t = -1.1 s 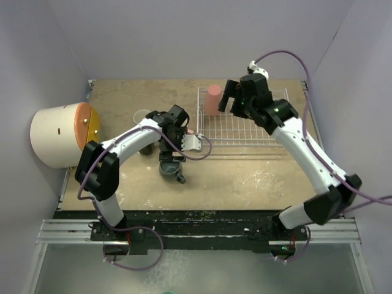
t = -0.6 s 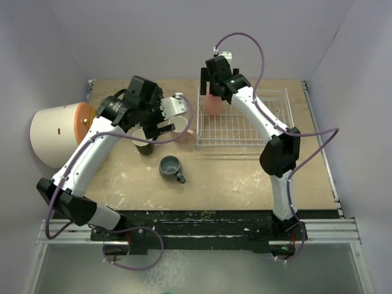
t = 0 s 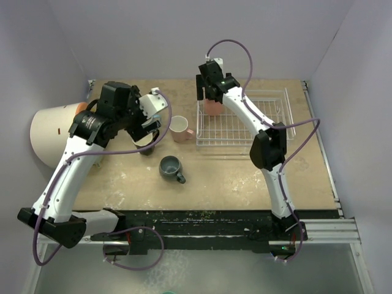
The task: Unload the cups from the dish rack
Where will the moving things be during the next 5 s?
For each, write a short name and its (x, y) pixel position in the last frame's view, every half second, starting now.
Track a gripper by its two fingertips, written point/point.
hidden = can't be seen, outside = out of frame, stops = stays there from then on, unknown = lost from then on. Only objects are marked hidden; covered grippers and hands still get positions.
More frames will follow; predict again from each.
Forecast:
salmon-pink tumbler cup: (213, 100) (213, 100) (216, 91) (198, 90) (179, 113) (171, 121) (168, 127) (164, 134) (152, 150) (144, 167) (159, 171)
robot's left gripper: (131, 105)/(146, 128) (129, 106)/(144, 130) (131, 112)/(143, 137) (143, 104)/(151, 128) (150, 104)/(155, 122) (153, 113)/(156, 123) (158, 118)/(159, 123) (161, 119)/(161, 121) (150, 138)/(150, 140) (133, 170)/(133, 172) (162, 162)/(161, 164)
robot's right gripper: (205, 96)/(225, 94) (209, 96)/(222, 94) (212, 84)/(228, 83) (209, 82)/(221, 85) (190, 105)/(197, 110) (184, 112)/(189, 117) (178, 119)/(184, 123) (204, 102)/(218, 110) (224, 109)/(243, 116) (228, 118)/(249, 125) (232, 120)/(254, 127)

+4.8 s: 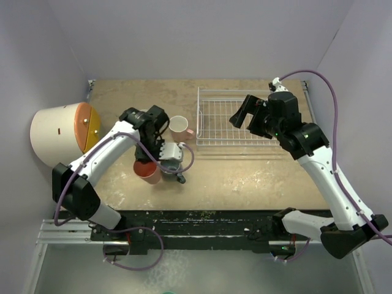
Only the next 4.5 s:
salmon-pink tumbler cup: (148, 171) (179, 172) (192, 168) (195, 165) stops
robot's left gripper: (146, 162)/(146, 164) (183, 161)/(182, 163) (194, 159)/(193, 161) (195, 147)/(191, 167) (149, 104)/(163, 127) (129, 146)/(149, 159) (134, 156)/(153, 167) (123, 153)/(143, 162) stops
robot's right gripper: (232, 119)/(253, 126) (235, 120)/(256, 128) (246, 123)/(268, 132) (248, 125)/(269, 134) (260, 124)/(283, 133) (269, 137)/(292, 146) (275, 140)/(297, 150) (274, 144)/(295, 154) (277, 143)/(297, 154) (278, 144)/(300, 153)

